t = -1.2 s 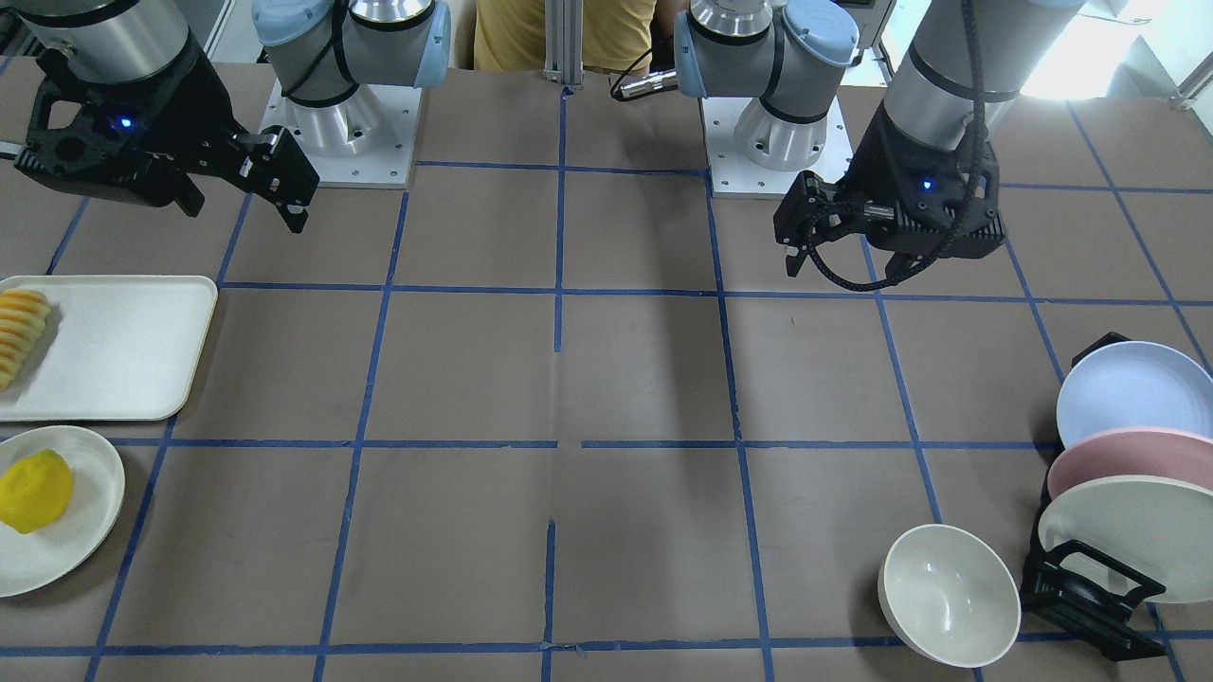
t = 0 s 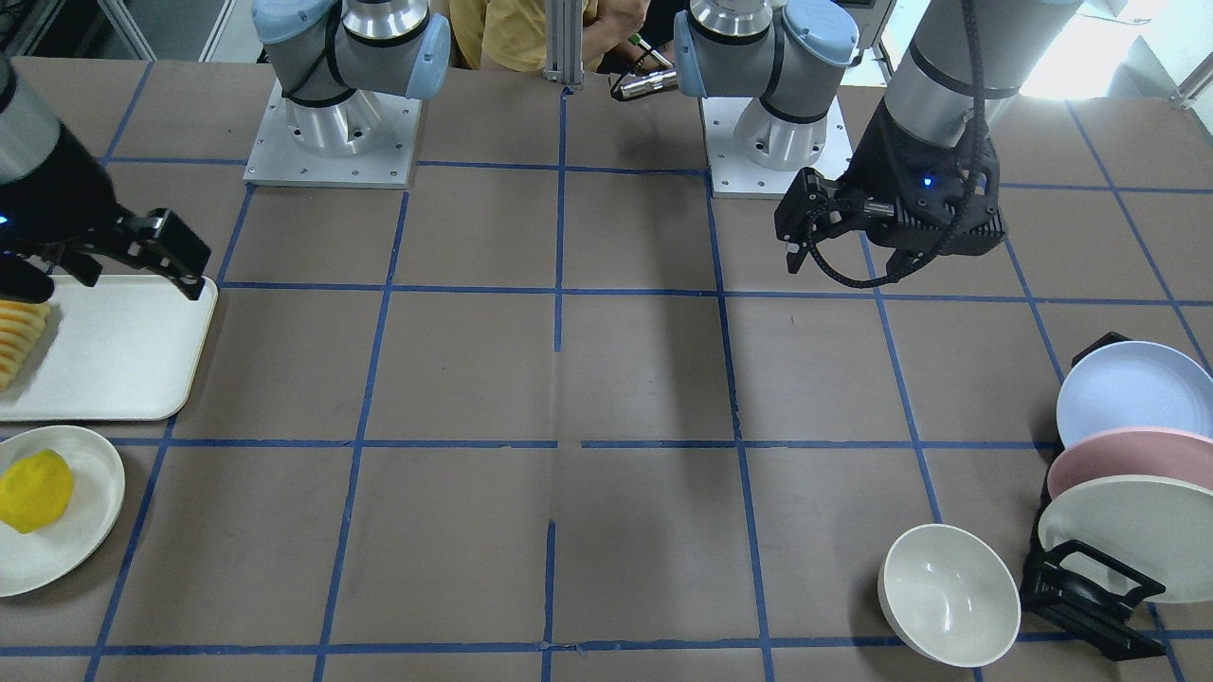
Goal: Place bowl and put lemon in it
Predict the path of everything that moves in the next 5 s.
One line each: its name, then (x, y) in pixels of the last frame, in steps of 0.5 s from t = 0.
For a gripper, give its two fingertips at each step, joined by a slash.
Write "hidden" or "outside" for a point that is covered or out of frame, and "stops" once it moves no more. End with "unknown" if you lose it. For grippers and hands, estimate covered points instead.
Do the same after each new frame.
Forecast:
white bowl: (950, 595) (950, 595) (950, 595) (950, 595) (950, 595) (949, 595) (944, 594) (885, 575) (730, 525) (590, 476) (544, 438)
yellow lemon: (34, 491) (34, 491) (34, 491) (34, 491) (34, 491) (34, 490) (26, 473) (53, 442) (142, 385) (229, 336) (293, 340)
robot's left gripper: (882, 278)/(792, 270) (910, 388)/(823, 384) (1016, 533)/(933, 529) (1051, 579)/(972, 569) (1033, 592)/(960, 582) (1005, 602)/(947, 596) (972, 598)/(971, 598) (980, 589)/(980, 589) (850, 552)/(850, 552) (638, 482)/(638, 482) (597, 445)/(597, 445)
robot's right gripper: (199, 291)/(102, 278) (93, 366)/outside (56, 448)/outside (50, 480)/outside (58, 501)/outside (68, 504)/outside (56, 501)/(6, 502) (51, 463)/outside (117, 381)/(60, 377) (265, 352)/(208, 346) (322, 356)/(267, 350)

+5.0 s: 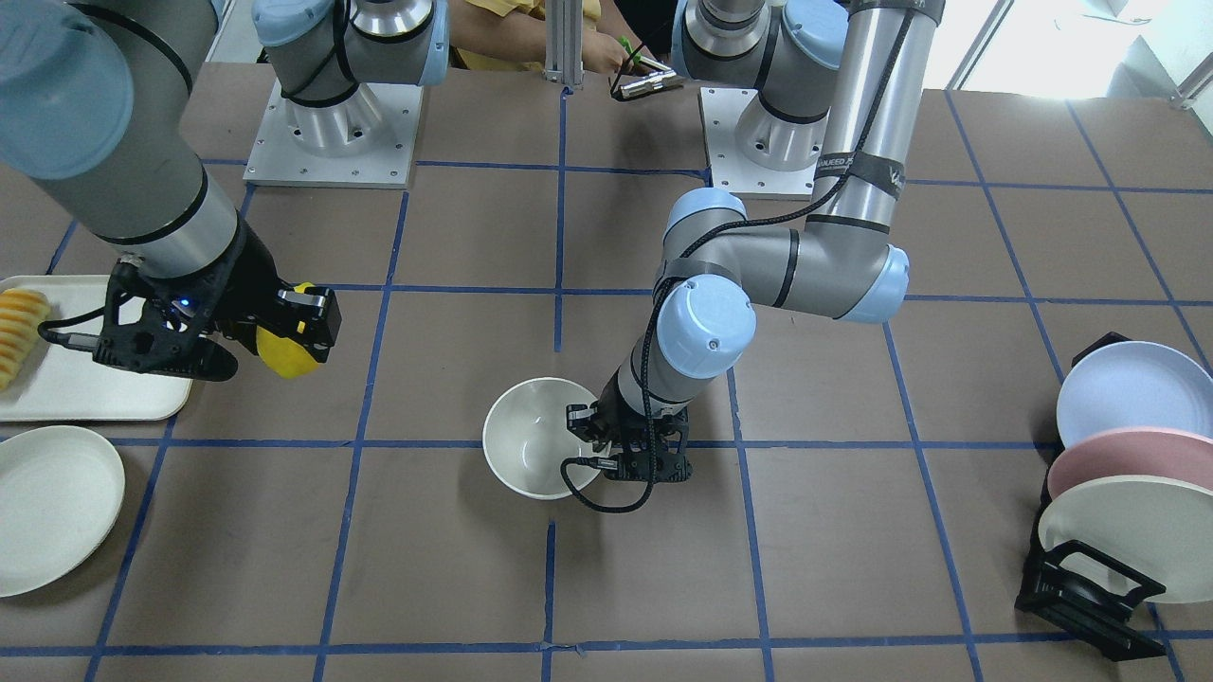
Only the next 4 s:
yellow lemon: (290, 339) (387, 384) (483, 428) (514, 441) (526, 445) (539, 450) stops
robot's left gripper: (597, 446)/(597, 446) (599, 444)/(584, 443) (738, 421)/(662, 416) (815, 331)/(724, 318) (858, 301)/(764, 288) (872, 293)/(778, 281) stops
robot's right gripper: (321, 355)/(265, 349) (427, 398)/(375, 393) (503, 430)/(454, 425) (553, 444)/(507, 441) (559, 451)/(516, 448) (569, 459)/(503, 456) (517, 417)/(437, 407) (356, 328)/(270, 303) (330, 259)/(237, 244)

